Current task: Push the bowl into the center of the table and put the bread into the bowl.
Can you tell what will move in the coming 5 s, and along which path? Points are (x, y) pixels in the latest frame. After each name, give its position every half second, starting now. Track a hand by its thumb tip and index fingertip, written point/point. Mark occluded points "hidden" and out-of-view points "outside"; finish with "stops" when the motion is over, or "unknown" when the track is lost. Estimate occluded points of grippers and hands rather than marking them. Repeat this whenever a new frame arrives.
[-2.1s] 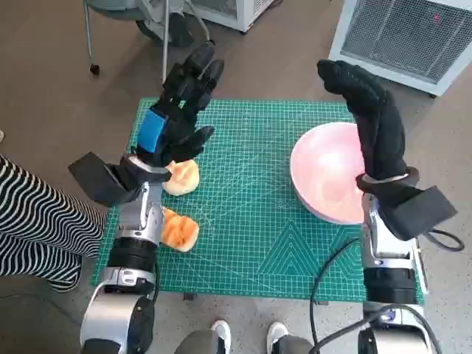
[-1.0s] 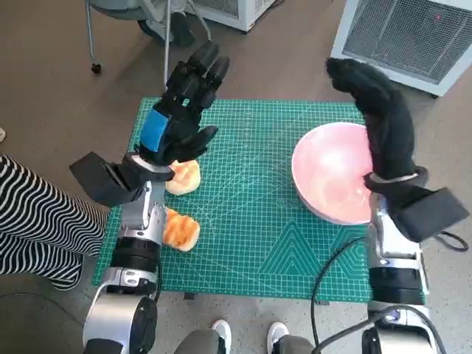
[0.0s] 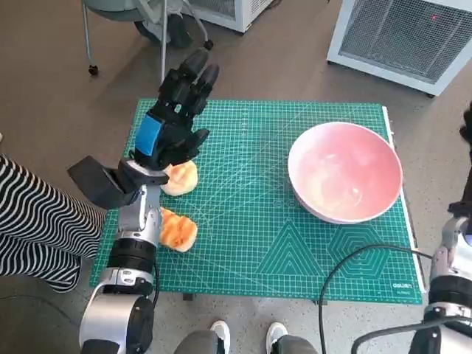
pink bowl: (347, 173) (347, 173) (347, 173) (331, 166) (307, 163) (287, 165) (278, 167) stops
left robot hand: (206, 132)/(215, 67) (203, 131)/(212, 65) (199, 132)/(207, 67) (192, 136)/(199, 71) (186, 141)/(192, 74) (183, 142)/(187, 76) (182, 142)/(186, 76) (186, 141)/(188, 77) (203, 135)/(205, 68) (221, 124)/(229, 40) (227, 128)/(239, 32)
right robot hand: (471, 134)/(470, 112) (471, 140)/(454, 131) (454, 137)/(421, 133) (427, 128)/(392, 126) (401, 124)/(366, 122) (380, 120)/(345, 118) (372, 116)/(338, 115) (389, 102)/(348, 96) (413, 76)/(351, 54) (415, 93)/(338, 56) (403, 95)/(326, 60)

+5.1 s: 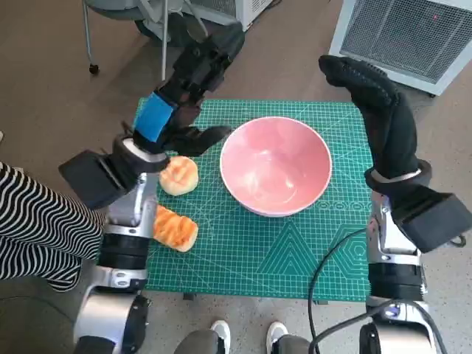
long ridged bread: (170, 226) (170, 226) (170, 226) (170, 226) (170, 226) (170, 226) (171, 226) (171, 224) (172, 221) (167, 235) (171, 210)
round bread bun: (180, 176) (180, 176) (180, 176) (180, 175) (180, 174) (181, 174) (182, 172) (184, 168) stops
left robot hand: (228, 130)/(240, 32) (175, 176)/(213, 88) (127, 214)/(181, 135) (124, 236)/(183, 169) (132, 241)/(188, 184) (140, 246)/(194, 200) (146, 248)/(198, 209) (151, 246)/(201, 209) (156, 241)/(201, 210) (152, 247)/(193, 228) (149, 221)/(200, 202)
right robot hand: (400, 95)/(324, 60) (409, 97)/(331, 60) (413, 96)/(335, 59) (412, 96)/(335, 60) (415, 95)/(336, 59) (417, 95)/(337, 59) (419, 94)/(337, 58) stops

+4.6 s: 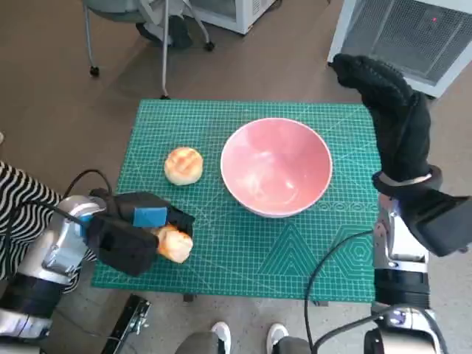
long ridged bread: (165, 239) (173, 203) (219, 184) (265, 165) (290, 161) (284, 174) (283, 172) (281, 177) (280, 179) (288, 170) (288, 170)
left robot hand: (150, 249)/(191, 232) (149, 215)/(202, 194) (196, 195)/(246, 174) (243, 175)/(290, 154) (269, 167)/(314, 146) (261, 172)/(308, 147) (239, 164)/(295, 126) (200, 162)/(249, 109) (168, 164)/(210, 102) (164, 179)/(204, 133) (168, 182)/(205, 141)
right robot hand: (420, 94)/(338, 58) (421, 94)/(339, 59) (425, 97)/(344, 61) (430, 99)/(348, 63) (434, 102)/(352, 64) stops

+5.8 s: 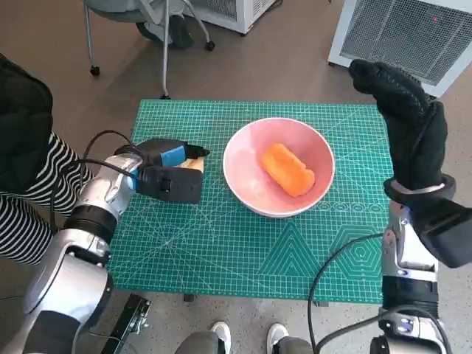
round bread bun: (185, 165) (184, 169) (185, 154) (212, 154) (246, 158) (271, 164) (267, 178) (263, 192) stops
left robot hand: (176, 186)/(208, 153) (175, 186)/(206, 164) (174, 169)/(205, 146) (198, 166)/(235, 143) (228, 168)/(273, 143) (253, 165)/(302, 133) (255, 143)/(291, 80) (257, 122)/(280, 27) (241, 103)/(247, 18) (225, 105)/(238, 21) (226, 114)/(237, 25)
right robot hand: (438, 103)/(354, 64) (437, 103)/(353, 65) (440, 103)/(355, 64) (441, 105)/(355, 66) (441, 108)/(355, 68) (441, 109)/(356, 69) (446, 107)/(361, 66) (451, 105)/(367, 62) (449, 80)/(358, 36) (436, 74)/(352, 35) (434, 74)/(351, 36)

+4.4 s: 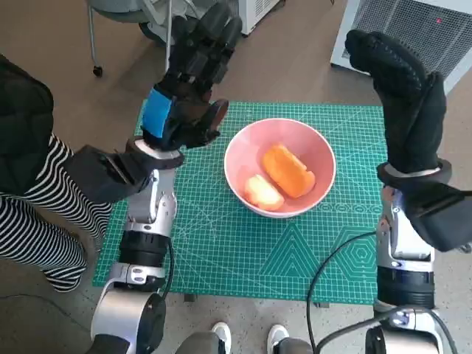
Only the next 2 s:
left robot hand: (225, 103)/(238, 21) (226, 112)/(238, 24) (228, 117)/(236, 27) (231, 118)/(238, 29) (233, 120)/(241, 31)
right robot hand: (437, 74)/(352, 35) (435, 74)/(351, 36) (431, 78)/(349, 41) (430, 80)/(349, 42) (428, 82)/(348, 45)

